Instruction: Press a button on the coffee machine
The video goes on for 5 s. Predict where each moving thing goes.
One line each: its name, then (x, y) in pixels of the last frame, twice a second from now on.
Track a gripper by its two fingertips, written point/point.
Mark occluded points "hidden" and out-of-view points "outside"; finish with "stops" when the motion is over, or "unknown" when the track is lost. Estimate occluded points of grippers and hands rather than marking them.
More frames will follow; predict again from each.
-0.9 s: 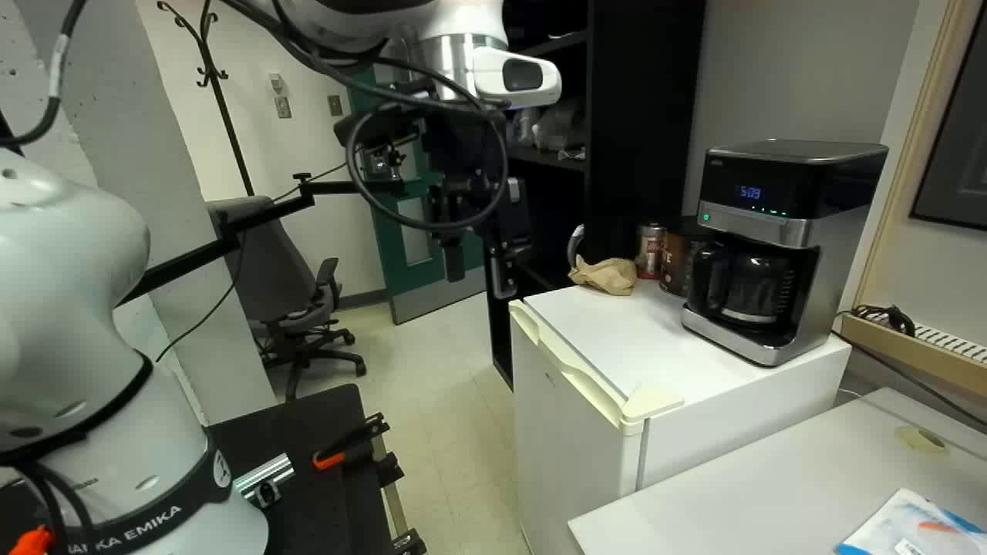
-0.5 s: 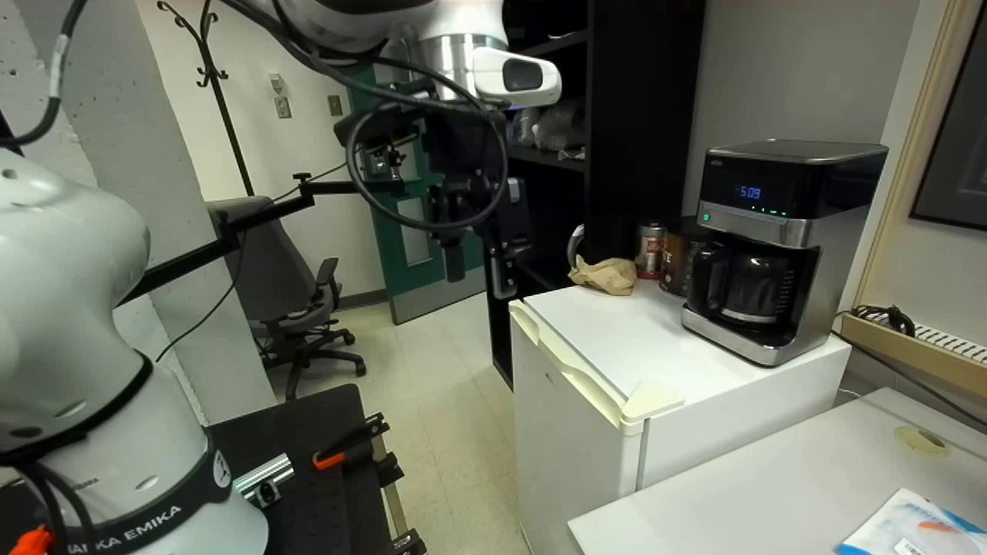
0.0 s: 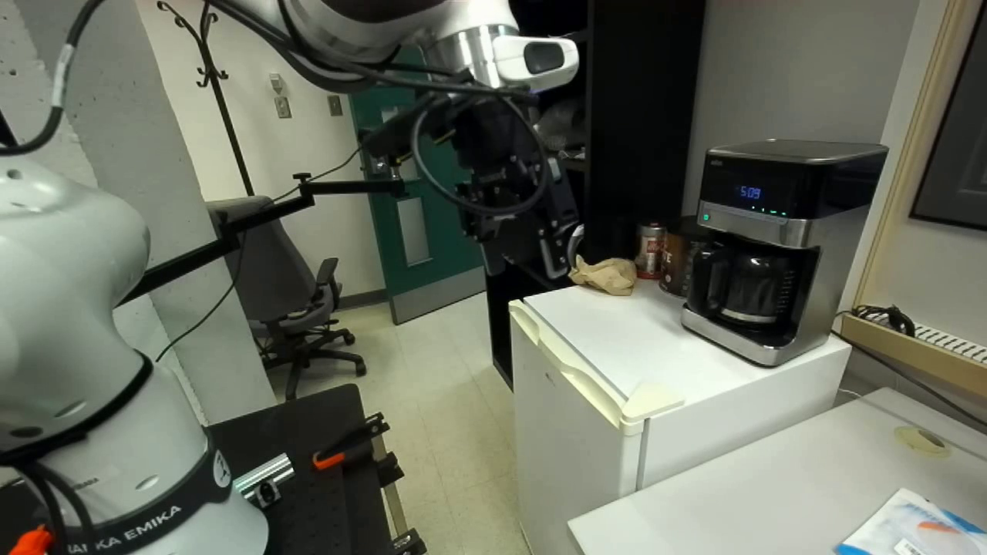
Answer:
black robot gripper: (495, 273)/(557, 276) (570, 266)/(642, 254) (664, 260)/(712, 245) (737, 240)/(753, 230) (760, 233)/(770, 225) (770, 230)/(779, 224) (771, 230)/(781, 224) (771, 230)/(781, 225) (762, 232)/(771, 226) (753, 233)/(762, 228) (748, 234)/(756, 228)

